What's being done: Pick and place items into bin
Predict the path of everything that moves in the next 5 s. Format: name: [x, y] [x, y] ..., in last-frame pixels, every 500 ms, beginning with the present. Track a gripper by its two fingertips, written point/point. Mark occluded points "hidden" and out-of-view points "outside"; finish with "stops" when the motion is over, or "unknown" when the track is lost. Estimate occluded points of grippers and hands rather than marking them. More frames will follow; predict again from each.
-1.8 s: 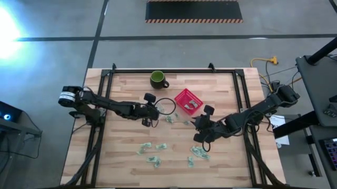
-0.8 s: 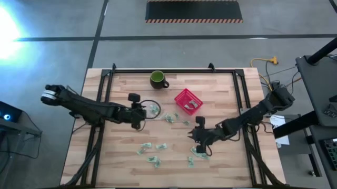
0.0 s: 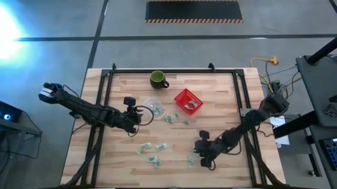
green wrapped candy: [195, 151] [195, 151] [195, 151] [195, 151] [196, 151] hidden hidden hidden hidden hidden [190, 103]
robot's left gripper: [143, 110]/[143, 113] [143, 110]/[143, 113] [143, 110]/[143, 113] [143, 110]/[143, 113] [143, 110]/[143, 113] [143, 110]/[143, 113] [143, 112]/[143, 115] [144, 114]/[144, 116] [144, 113]/[144, 116] [143, 119]/[143, 122] [145, 138]/[144, 141]
robot's right gripper: [194, 151]/[194, 149] [193, 151]/[193, 147] [193, 152]/[193, 145] [193, 151]/[194, 146] [193, 149]/[193, 148] [190, 137]/[190, 136] [187, 111]/[187, 111] [189, 100]/[189, 100] [188, 102]/[188, 101] [189, 100]/[191, 96] [190, 107]/[191, 104]

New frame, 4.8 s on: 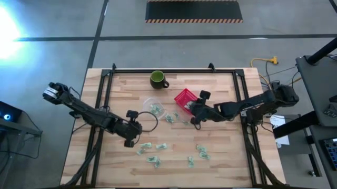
green wrapped candy: [146, 145] hidden hidden hidden hidden hidden [147, 139] [149, 129] [150, 116] [153, 109] [155, 107]
robot's left gripper: [142, 130]/[142, 133] [148, 143]/[148, 146] [149, 145]/[149, 148] [149, 146]/[148, 148] [147, 144]/[146, 146] [146, 143]/[146, 145] [146, 143]/[146, 143] [149, 129]/[149, 129] [150, 114]/[150, 114] [152, 108]/[152, 108] [154, 107]/[154, 107]
robot's right gripper: [189, 104]/[191, 101] [191, 110]/[191, 107] [190, 111]/[191, 108] [191, 111]/[192, 108] [191, 111]/[192, 108] [191, 110]/[192, 108] [191, 110]/[192, 108] [191, 112]/[192, 110] [193, 116]/[194, 114] [195, 119]/[195, 118] [195, 119]/[195, 118]

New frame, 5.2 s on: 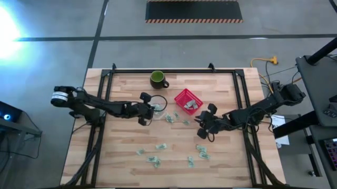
green wrapped candy: [204, 155] [204, 155] [204, 155] [204, 155] [204, 155] [204, 155] [204, 155] [204, 155] [204, 155] [204, 154] [203, 148]
robot's left gripper: [154, 107]/[154, 107] [155, 106]/[155, 108] [151, 103]/[151, 106] [147, 109]/[147, 112] stops
robot's right gripper: [195, 119]/[195, 118] [195, 119]/[195, 118] [191, 132]/[191, 130] [195, 144]/[195, 142] [199, 154]/[200, 153] [204, 159]/[204, 157] [205, 158]/[207, 156] [204, 160]/[207, 155] [205, 158]/[208, 154] [208, 156]/[208, 155] [206, 157]/[206, 157]

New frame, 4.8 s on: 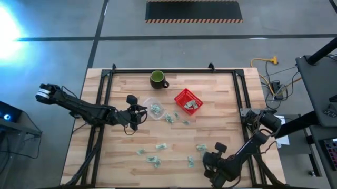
green wrapped candy: [204, 154] [201, 139] [197, 124] [193, 110] [189, 102] hidden [184, 103] stops
robot's left gripper: [147, 107]/[147, 110] [147, 107]/[147, 110] [145, 109]/[145, 112] [144, 115]/[144, 118] [144, 115]/[144, 118] [143, 115]/[144, 118] [143, 124]/[143, 127] [140, 142]/[139, 145] [144, 149]/[143, 152] stops
robot's right gripper: [208, 157]/[208, 157] [199, 154]/[199, 154] [198, 130]/[198, 130] [197, 107]/[197, 107] [191, 102]/[191, 102] [191, 100]/[192, 99] [187, 104]/[189, 101] [186, 113]/[186, 111] stops

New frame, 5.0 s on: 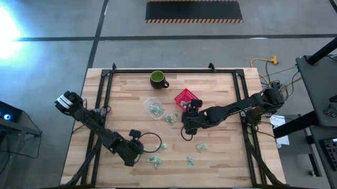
green wrapped candy: hidden hidden hidden [147, 130] [150, 119] [153, 108] [155, 104] [155, 106] stops
robot's left gripper: [143, 149]/[142, 152] [142, 151]/[142, 151] [144, 147]/[144, 147] [147, 129]/[147, 129] [152, 111]/[152, 111] [152, 104]/[152, 104] [154, 103]/[154, 103] [156, 104]/[155, 104] [154, 100]/[154, 103] [146, 103]/[146, 106] [144, 102]/[144, 106]
robot's right gripper: [186, 115]/[186, 113] [186, 115]/[186, 113] [186, 115]/[186, 113] [186, 116]/[186, 114] [184, 122]/[184, 121] [181, 125]/[182, 123] [181, 125]/[182, 124] [181, 125]/[182, 124] [182, 130]/[182, 128] [189, 144]/[189, 142] [197, 152]/[197, 150]

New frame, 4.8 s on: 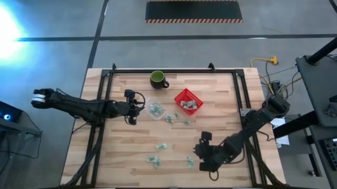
robot's left gripper: [144, 102]/[144, 106] [144, 102]/[144, 106] [144, 103]/[144, 106] [144, 103]/[144, 106] [144, 103]/[144, 106] [144, 103]/[144, 106] [144, 103]/[144, 106] [143, 104]/[144, 107] [144, 111]/[144, 114] [143, 115]/[143, 119] [143, 115]/[143, 119]
robot's right gripper: [193, 151]/[194, 149] [198, 149]/[198, 147] [197, 150]/[198, 145] [198, 150]/[200, 144] [198, 149]/[199, 144] [198, 149]/[199, 145] [199, 148]/[199, 148] [194, 140]/[194, 139] [194, 122]/[194, 122] [194, 114]/[194, 113] [191, 107]/[191, 107]

